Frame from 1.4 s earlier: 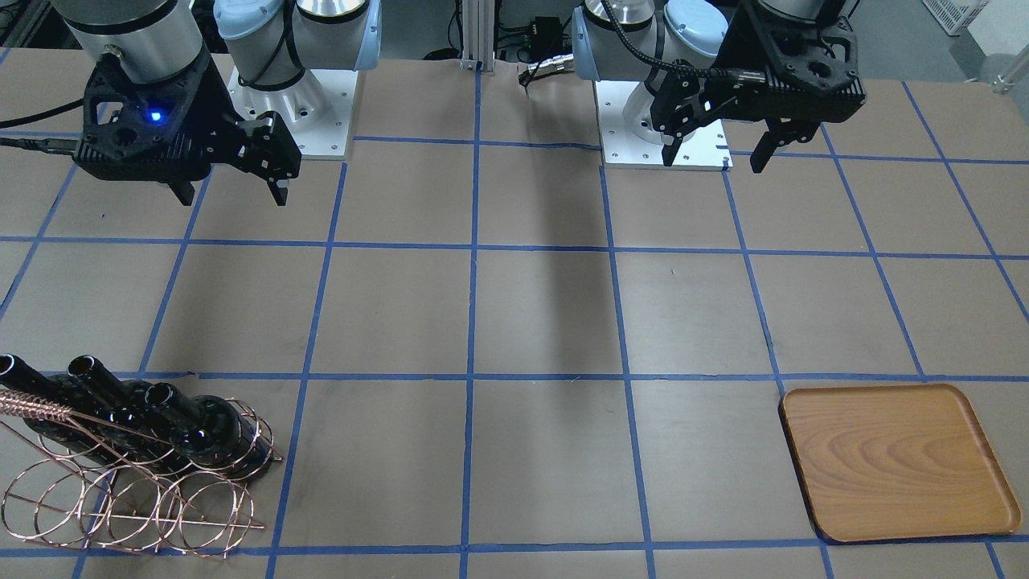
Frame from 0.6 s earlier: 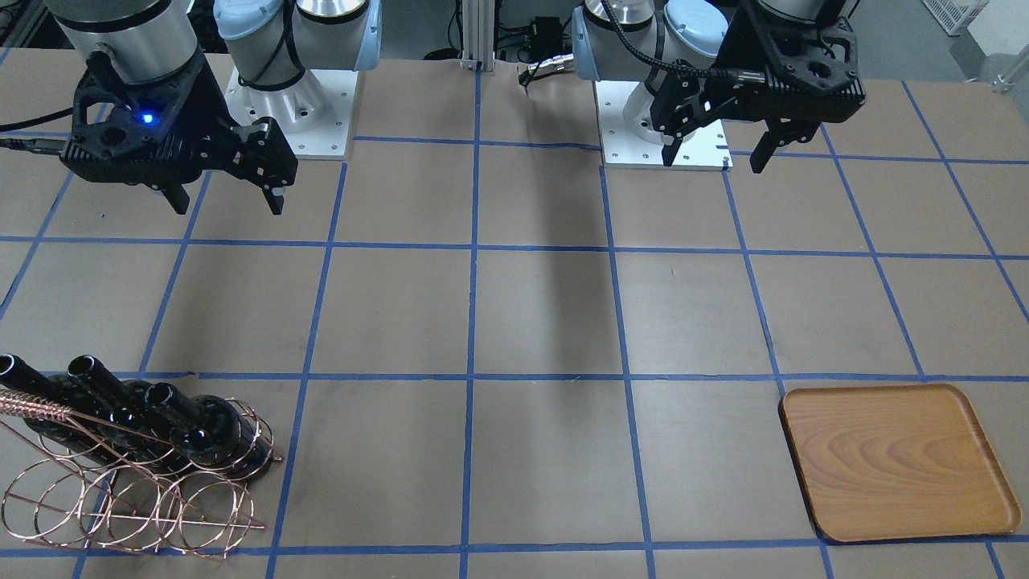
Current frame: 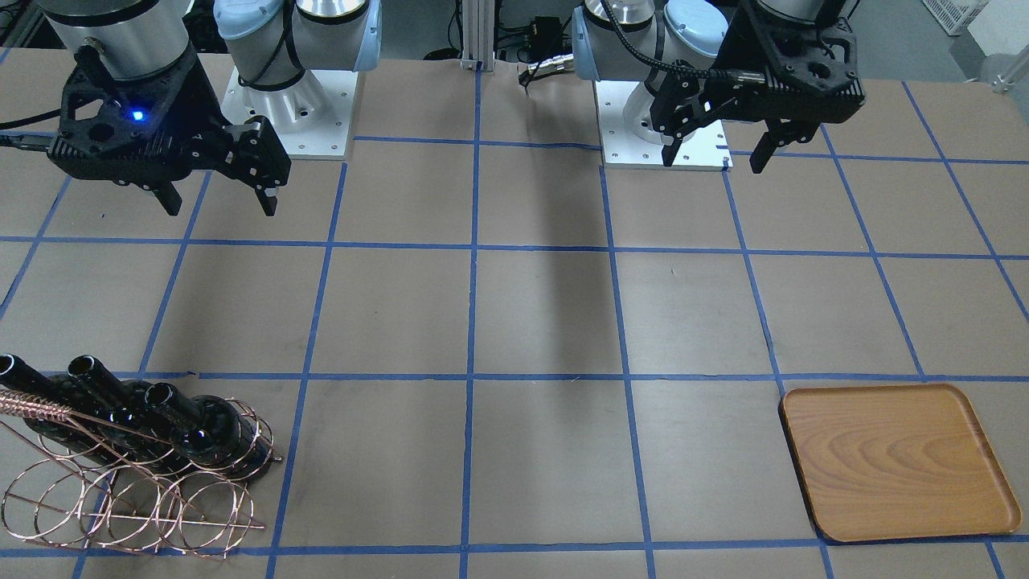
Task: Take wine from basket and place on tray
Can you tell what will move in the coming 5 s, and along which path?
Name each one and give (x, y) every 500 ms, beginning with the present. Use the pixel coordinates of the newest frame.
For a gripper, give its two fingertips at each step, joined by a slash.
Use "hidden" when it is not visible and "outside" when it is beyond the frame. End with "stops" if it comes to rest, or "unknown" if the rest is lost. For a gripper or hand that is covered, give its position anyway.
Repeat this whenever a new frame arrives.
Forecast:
robot's right gripper: (269, 213)/(181, 212) (220, 233)/(128, 232) (155, 300)/(60, 302) (137, 354)/(57, 357) (132, 377)/(56, 380) (125, 386)/(75, 387) (120, 393)/(76, 395) (116, 398)/(83, 399) (99, 398)/(97, 398) (120, 397)/(60, 399) (129, 392)/(44, 395)

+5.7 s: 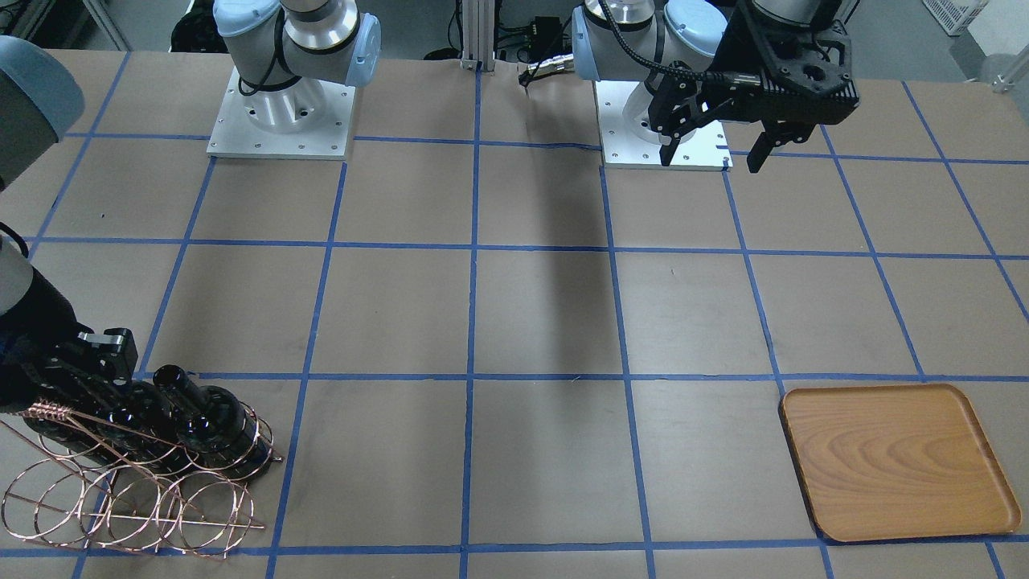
dark wine bottle: (135, 412) (135, 412) (125, 398) (144, 351) (174, 293) (272, 288) (387, 296) (481, 292) (527, 284) (535, 282) (543, 280)
robot's left gripper: (747, 167)/(668, 161) (747, 167)/(668, 161) (747, 167)/(668, 161) (747, 167)/(668, 161) (762, 164)/(681, 160) (810, 168)/(730, 168) (877, 176)/(801, 178) (912, 184)/(839, 189) (922, 190)/(852, 195) stops
robot's right gripper: (125, 389)/(80, 391) (117, 391)/(86, 392) (101, 370)/(69, 372) (86, 272)/(51, 273) (137, 212)/(103, 213) (236, 219)/(205, 218) (391, 242)/(363, 240) (501, 239)/(475, 236) (550, 234)/(526, 230) (559, 230)/(534, 226) (540, 231)/(468, 224)

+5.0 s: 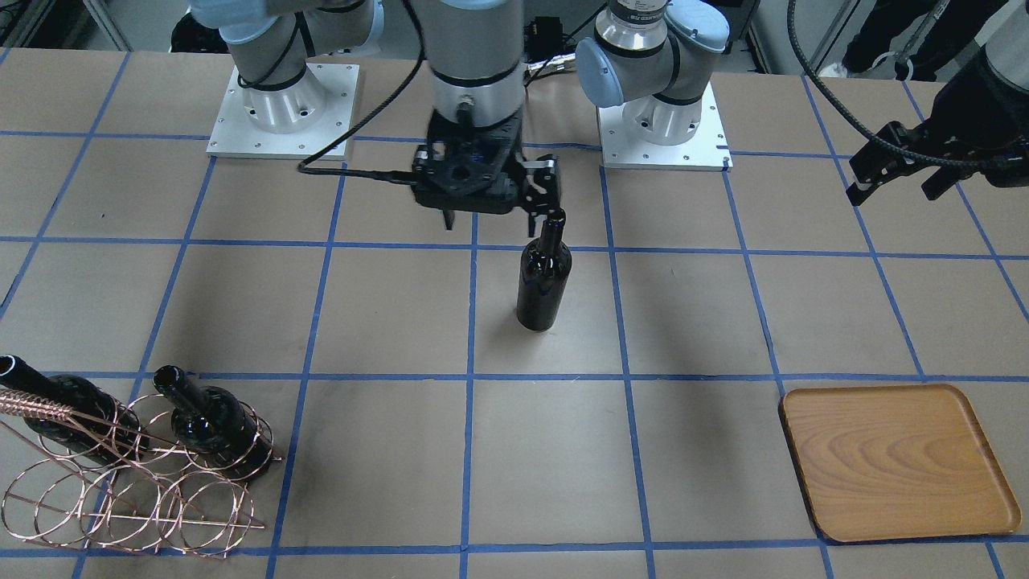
dark wine bottle: (543, 280) (543, 280) (543, 280) (543, 280) (543, 280) (543, 280) (543, 280) (543, 280) (543, 280) (574, 287) (671, 312)
robot's left gripper: (922, 194)/(852, 199) (833, 191)/(755, 192) (702, 187)/(625, 186) (644, 208)/(574, 210) (605, 207)/(538, 207) (590, 215)/(525, 217) (583, 227)/(526, 229) (578, 231)/(529, 233) (572, 233)/(533, 234) (566, 235)/(544, 236) (620, 247)/(595, 247)
robot's right gripper: (526, 234)/(452, 226) (328, 270)/(241, 267) (277, 284)/(191, 277) (279, 281)/(197, 273) (278, 267)/(196, 259) (279, 259)/(197, 251) (280, 256)/(198, 249) (279, 256)/(197, 247) (282, 251)/(202, 242) (272, 250)/(190, 239) (268, 250)/(186, 239)

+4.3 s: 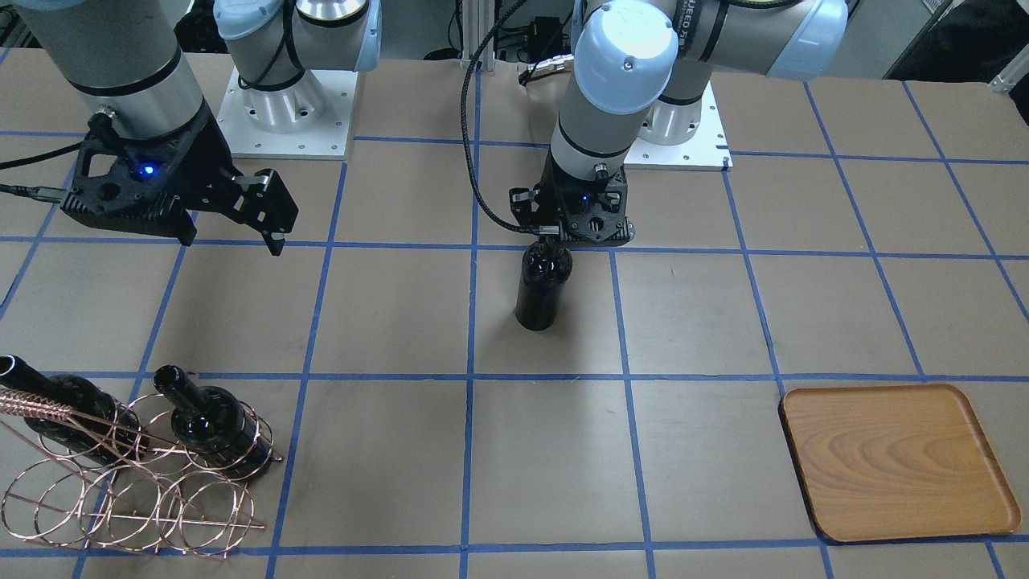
dark wine bottle: (543, 280) (640, 304) (737, 328) (825, 357) (904, 391) (982, 425) (980, 430) (978, 437) (977, 444) stops
robot's left gripper: (565, 234)/(542, 235) (588, 241)/(565, 241) (735, 267)/(709, 265) (928, 297)/(900, 293) outside/(1017, 339) outside outside outside/(1021, 387) outside/(1019, 378) outside/(994, 314) (910, 250)/(831, 247)

